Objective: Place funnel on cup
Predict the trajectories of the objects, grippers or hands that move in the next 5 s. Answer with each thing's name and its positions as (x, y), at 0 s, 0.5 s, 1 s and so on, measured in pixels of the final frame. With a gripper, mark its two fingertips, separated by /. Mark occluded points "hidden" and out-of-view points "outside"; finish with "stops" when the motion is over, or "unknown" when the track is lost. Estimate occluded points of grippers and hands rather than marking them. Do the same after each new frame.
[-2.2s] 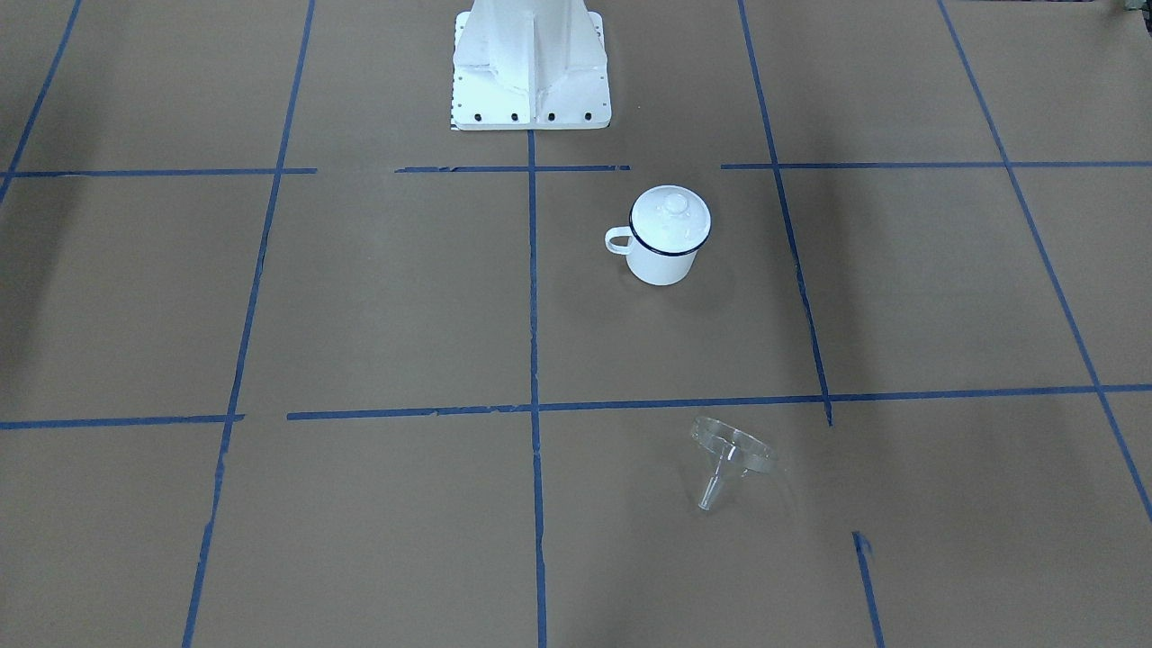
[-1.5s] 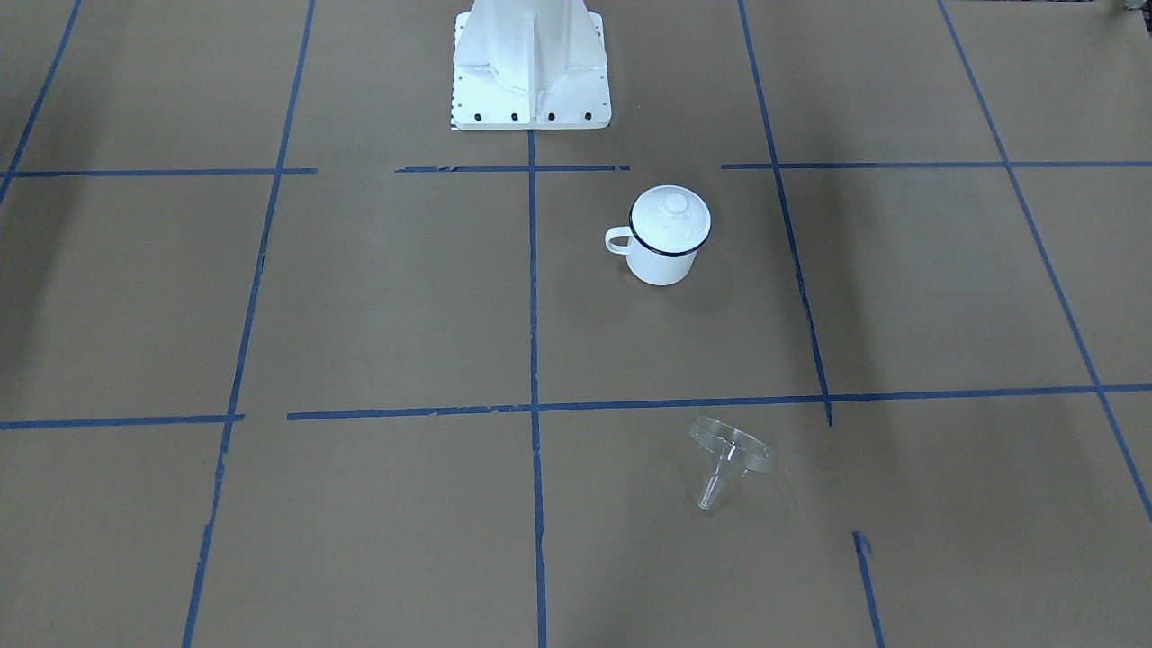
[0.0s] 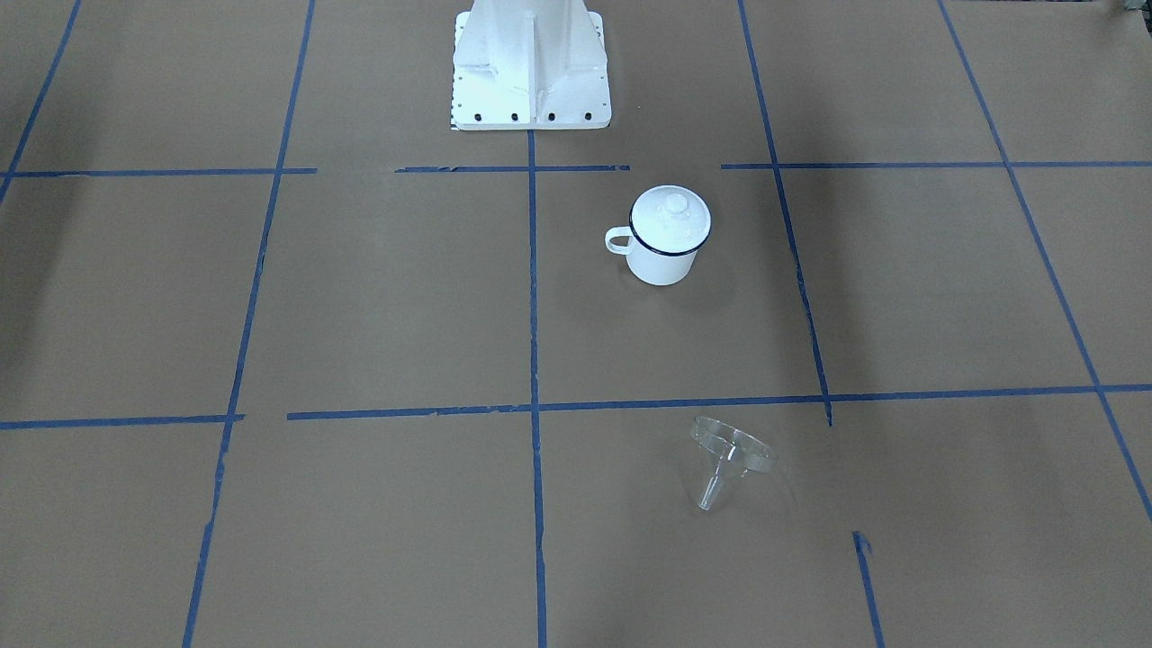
white round lid: (670, 216) (670, 216) (670, 216) (670, 216) (670, 216) (670, 216) (670, 216) (684, 201) (701, 187) (719, 187) (737, 187)
robot's left gripper: outside outside/(1128, 206) (941, 234)/(886, 252) (769, 211)/(714, 236) (720, 198)/(669, 224) (701, 195)/(656, 220) (696, 200)/(655, 223) (684, 204)/(665, 215) (723, 161)/(703, 172) (754, 137)/(734, 147) (761, 162)/(745, 172)

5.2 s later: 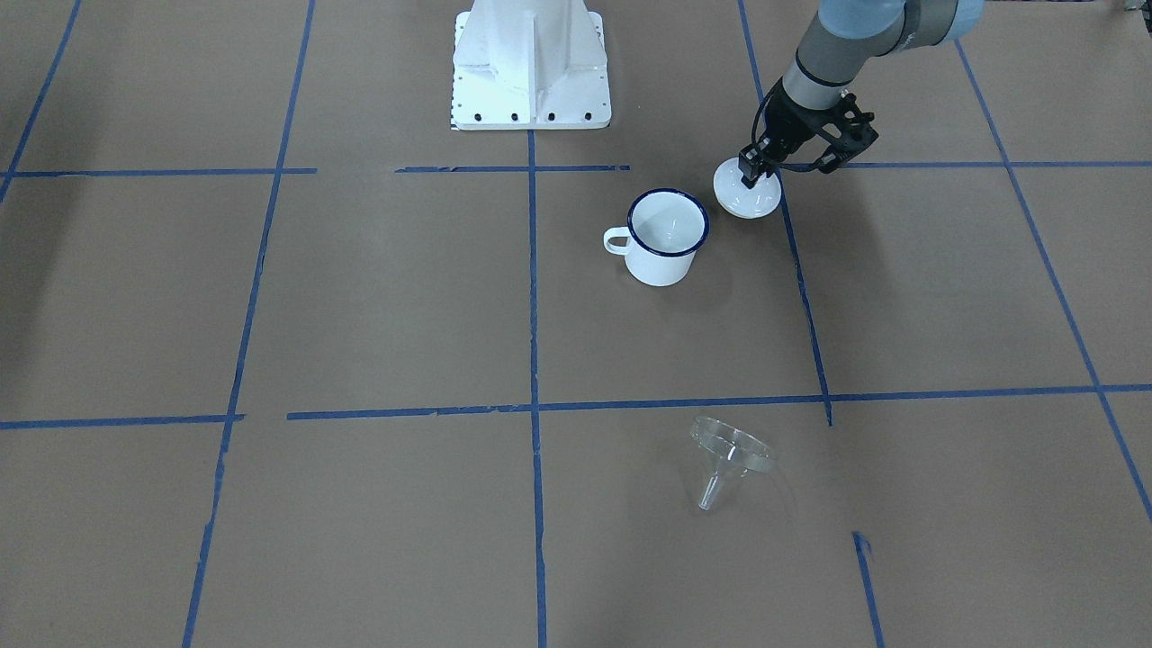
robot's left gripper: (761, 176)/(745, 185) (760, 180)/(745, 189) (767, 174)/(740, 191) (814, 182)/(775, 207) (792, 272)/(764, 303) (778, 374)/(778, 404) (774, 407)/(777, 438) (762, 432)/(767, 460) (755, 442)/(759, 468) (745, 457)/(748, 478) (742, 469)/(743, 477)

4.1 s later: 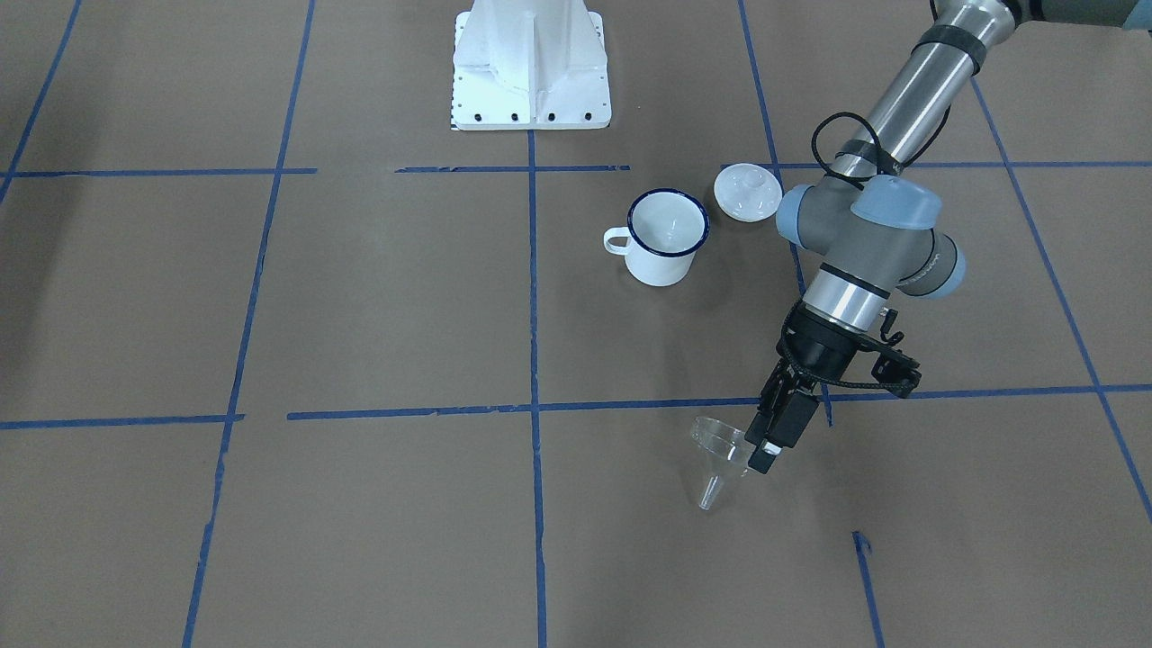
clear funnel: (729, 457) (729, 459) (729, 461) (727, 455) (707, 371) (695, 313) (686, 270) (677, 228) (675, 216) stops
robot's left gripper: (753, 444)/(757, 469) (745, 459)/(747, 478) (741, 471)/(742, 476) (735, 469)/(735, 470) (701, 405)/(700, 407) (697, 303)/(697, 305) (684, 245)/(683, 248) (661, 227)/(660, 229) (659, 226)/(658, 228) (653, 235)/(652, 237) (652, 239)/(651, 241)

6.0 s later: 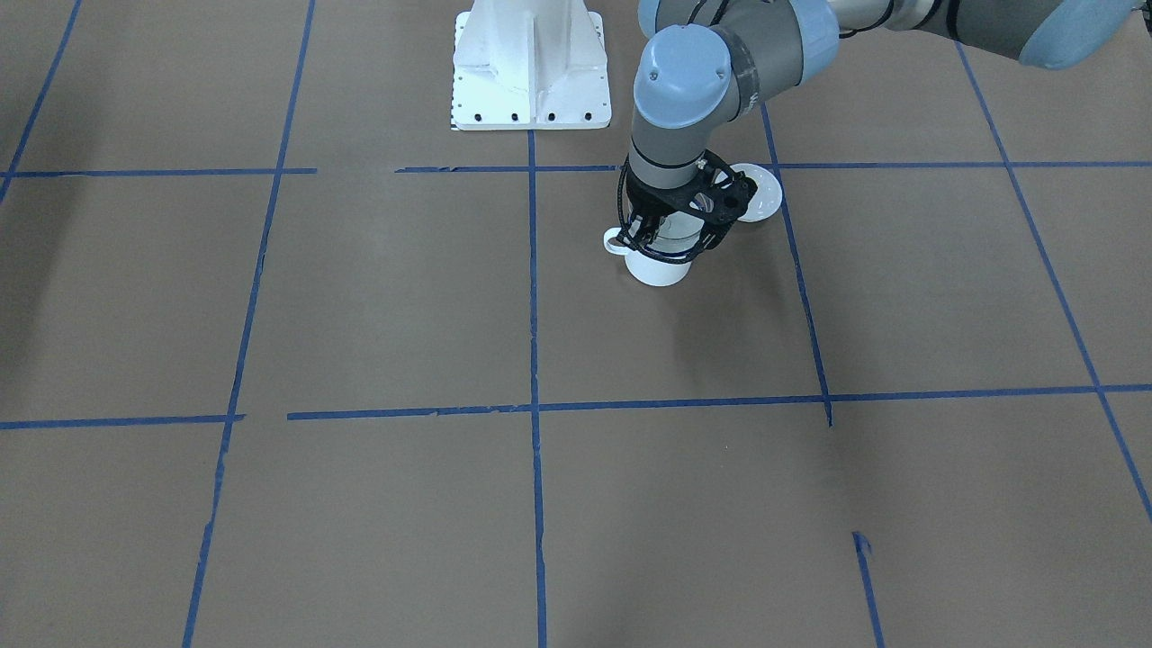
robot's left gripper: (647, 238)/(646, 240) (647, 239)/(646, 241) (659, 222)/(632, 254) (722, 233)/(671, 271) (939, 269)/(868, 289) outside outside outside outside outside outside

